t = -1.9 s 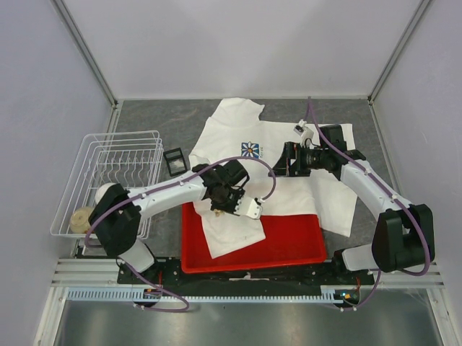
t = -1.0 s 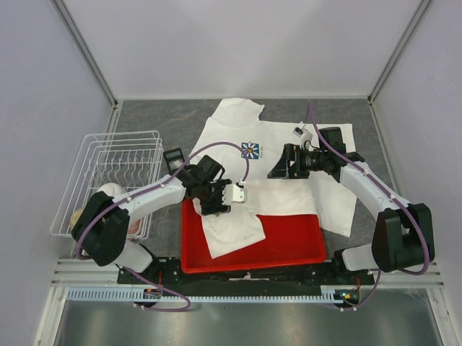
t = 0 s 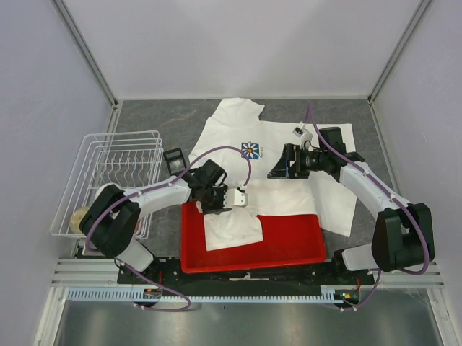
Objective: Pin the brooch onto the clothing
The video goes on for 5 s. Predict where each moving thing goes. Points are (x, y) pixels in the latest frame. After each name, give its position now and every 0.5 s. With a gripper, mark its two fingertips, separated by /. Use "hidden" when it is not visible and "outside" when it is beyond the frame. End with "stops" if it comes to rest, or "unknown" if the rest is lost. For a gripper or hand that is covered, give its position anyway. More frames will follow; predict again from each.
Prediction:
gold brooch: hidden hidden hidden (239, 207) (240, 211) (240, 212) (240, 211) (260, 168) (249, 174) (247, 177) (247, 182)
robot's left gripper: (220, 208)/(219, 213) (217, 207)/(217, 211) (221, 204)/(221, 208) (237, 208)/(236, 211) (237, 213)/(236, 216) (237, 213)/(235, 216) (239, 205)/(229, 221) (221, 164)/(231, 189) (241, 180)/(243, 196) (241, 178)/(244, 188) (234, 172)/(237, 184)
robot's right gripper: (269, 176)/(281, 176) (269, 176)/(281, 176) (266, 176)/(278, 177) (248, 191)/(254, 192) (243, 201)/(246, 201) (239, 208)/(240, 208) (239, 205)/(239, 205) (263, 159)/(263, 159) (251, 168)/(251, 168) (248, 171)/(248, 171) (249, 175)/(249, 175)

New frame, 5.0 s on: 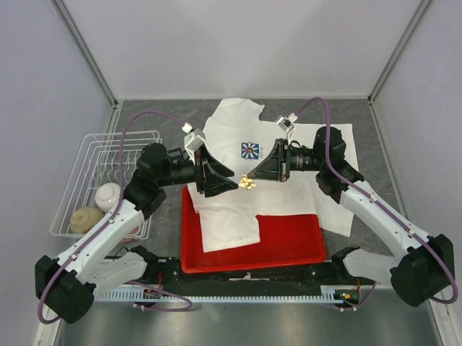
gold brooch: (247, 182) (246, 181) (245, 179) (244, 177) (244, 174) (243, 167) (242, 163) (242, 164) (242, 172) (245, 190) (244, 198)
robot's left gripper: (234, 173)/(238, 184) (242, 176)/(243, 183) (243, 180)/(243, 181) (244, 178)/(245, 179) (232, 165)/(235, 173) (228, 164)/(231, 173) (241, 170)/(242, 177) (243, 171)/(244, 172) (241, 182)/(241, 182) (237, 198)/(237, 198) (239, 209)/(239, 209)
robot's right gripper: (249, 175)/(249, 175) (246, 174)/(246, 174) (245, 173)/(245, 173) (245, 171)/(245, 171) (246, 172)/(246, 172) (246, 160)/(246, 160) (246, 157)/(246, 157) (246, 158)/(246, 158) (250, 165)/(253, 158) (259, 192)/(258, 180) (252, 207)/(249, 196)

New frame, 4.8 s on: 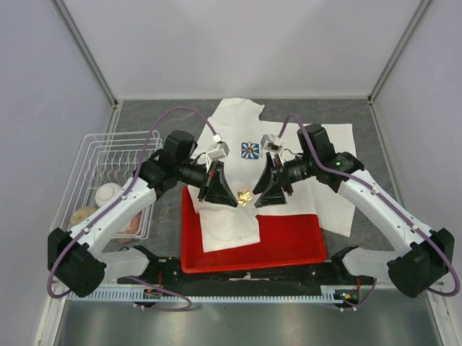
gold brooch: (245, 197) (243, 202) (239, 182) (238, 170) (239, 169) (240, 170) (239, 170) (209, 184) hidden (204, 170) (219, 186)
robot's left gripper: (238, 204)/(238, 204) (239, 210)/(239, 210) (229, 193)/(230, 205) (235, 173)/(237, 181) (236, 170)/(237, 178) (236, 170)/(237, 176) (235, 164)/(235, 164) (207, 186)/(207, 186) (198, 163)/(198, 163) (208, 162)/(208, 162) (220, 188)/(220, 188)
robot's right gripper: (255, 204)/(253, 192) (246, 204)/(246, 204) (239, 185)/(239, 185) (239, 171)/(239, 171) (240, 172)/(240, 172) (240, 175)/(240, 175) (246, 183)/(248, 176) (259, 180)/(267, 172) (258, 180)/(266, 173) (256, 180)/(263, 170) (240, 200)/(243, 184)

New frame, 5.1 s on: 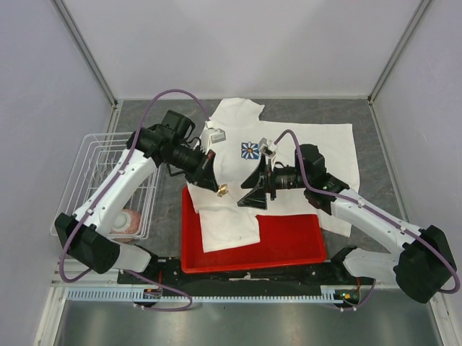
gold brooch: (223, 190) (227, 195) (225, 197) (226, 210) (228, 226) (229, 230) (227, 233) (227, 233) (224, 237) (214, 234) (214, 216)
robot's left gripper: (219, 190)/(219, 190) (221, 195)/(221, 195) (221, 197)/(221, 197) (218, 198)/(220, 206) (223, 212)/(223, 220) (227, 224)/(229, 229) (231, 227)/(232, 232) (233, 230)/(233, 232) (229, 235)/(229, 235) (217, 233)/(217, 233) (216, 212)/(216, 212)
robot's right gripper: (238, 203)/(241, 186) (231, 204)/(232, 191) (231, 199)/(231, 199) (235, 205)/(235, 205) (236, 223)/(236, 223) (236, 227)/(236, 227) (236, 228)/(236, 228) (235, 228)/(235, 228) (235, 231)/(231, 221) (233, 193)/(236, 177) (227, 191)/(229, 178)

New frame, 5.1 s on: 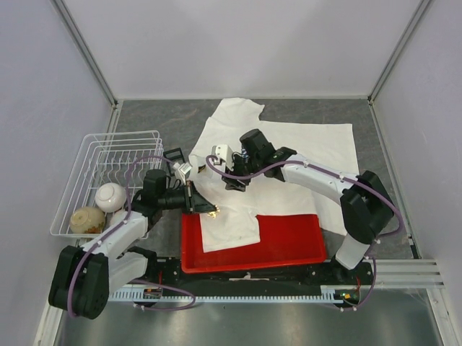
gold brooch: (214, 211) (213, 205) (213, 200) (213, 199) (213, 198) (213, 198) (213, 195) (215, 192) (217, 191) stops
robot's left gripper: (216, 208)/(216, 208) (214, 201)/(214, 201) (215, 197)/(215, 197) (215, 195)/(215, 195) (215, 194)/(215, 194) (214, 194)/(214, 194) (214, 190)/(214, 190) (215, 188)/(215, 188) (219, 187)/(219, 187) stops
robot's right gripper: (227, 188)/(228, 174) (228, 189)/(227, 178) (227, 185)/(227, 183) (227, 185)/(227, 178) (224, 184)/(224, 175) (223, 180)/(223, 180) stops

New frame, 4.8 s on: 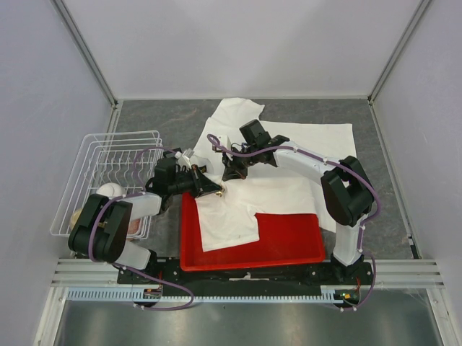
robot's right gripper: (223, 179)/(223, 179) (223, 180)/(223, 180) (223, 181)/(223, 181) (224, 181)/(224, 181) (224, 182)/(224, 182) (225, 182)/(225, 182) (225, 183)/(225, 183) (225, 184)/(225, 184) (227, 183)/(227, 182) (231, 187)/(230, 176) (227, 180)/(228, 171)

